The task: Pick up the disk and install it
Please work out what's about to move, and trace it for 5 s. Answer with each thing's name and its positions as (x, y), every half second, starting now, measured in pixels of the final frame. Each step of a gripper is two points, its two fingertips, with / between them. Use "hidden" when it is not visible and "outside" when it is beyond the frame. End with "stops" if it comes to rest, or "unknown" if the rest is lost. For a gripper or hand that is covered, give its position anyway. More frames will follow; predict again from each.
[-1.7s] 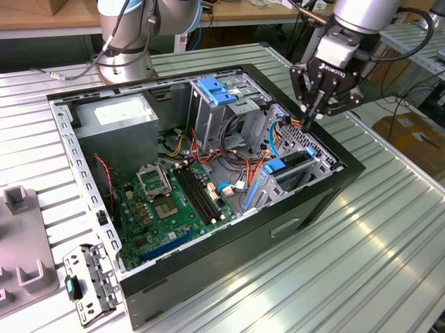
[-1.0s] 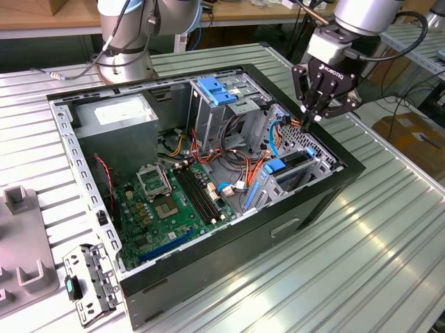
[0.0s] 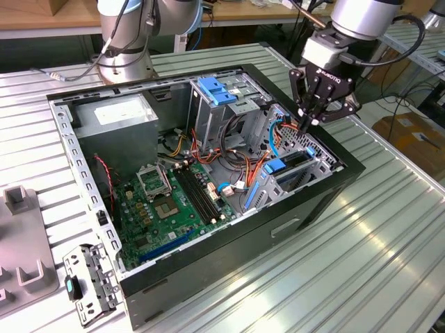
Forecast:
gripper: (304, 126)/(307, 128) (299, 128)/(302, 130) (299, 128)/(302, 130) (299, 128)/(302, 130) (299, 128)/(302, 130) (299, 128)/(302, 131) (299, 128)/(302, 131) (299, 128)/(302, 131) (300, 131)/(303, 133) (300, 133)/(303, 135) (300, 135)/(303, 137)

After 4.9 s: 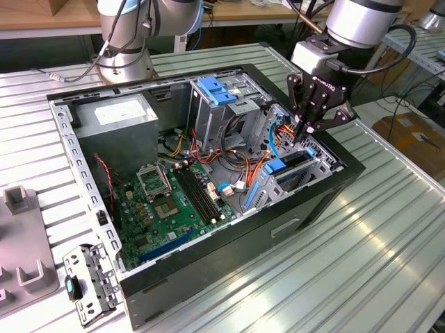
orange and red power cable: (286, 132) (286, 133) (286, 135) (286, 136) (286, 138) stops
gripper: (300, 134)/(303, 136) (300, 136)/(303, 139) (300, 138)/(303, 140) (300, 141)/(303, 143) (301, 144)/(303, 146) (300, 145)/(302, 148) (299, 146)/(302, 149) (299, 148)/(301, 150) (298, 148)/(301, 150) (299, 144)/(304, 149) (300, 144)/(303, 147)

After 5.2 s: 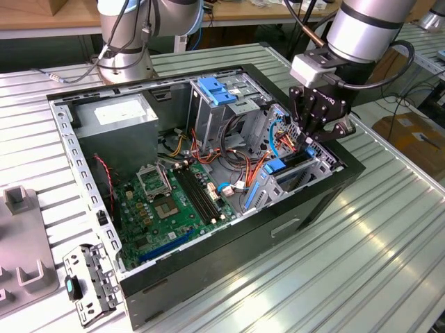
gripper: (302, 145)/(302, 146) (302, 145)/(302, 146) (302, 145)/(302, 146) (302, 145)/(302, 146) (297, 147)/(297, 148) (291, 150)/(291, 150) (291, 149)/(292, 149) (297, 137)/(298, 137) (296, 131)/(296, 131) (292, 125)/(292, 126) (288, 119)/(289, 119)

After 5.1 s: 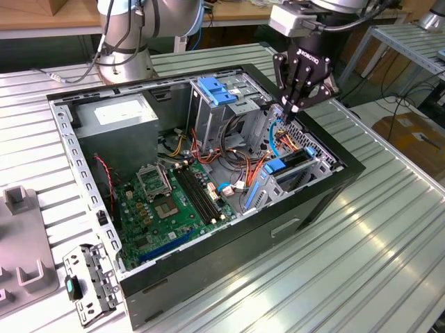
gripper: (288, 118)/(288, 118) (284, 111)/(284, 111) (288, 112)/(288, 112) (288, 114)/(289, 115) (285, 116)/(290, 119) (285, 120)/(291, 123) (287, 122)/(289, 123) (285, 123)/(290, 126) (287, 124)/(289, 126) (285, 127)/(288, 128) (283, 129)/(286, 131)

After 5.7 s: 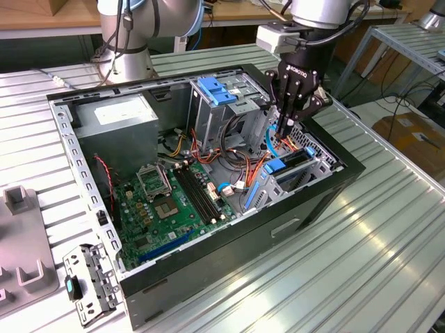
gripper: (283, 131)/(286, 132) (283, 131)/(285, 133) (284, 132)/(286, 134) (284, 133)/(287, 135) (283, 136)/(286, 138) (285, 139)/(287, 141) (289, 144)/(291, 146) (293, 147)/(295, 149) (292, 148)/(295, 151) stops

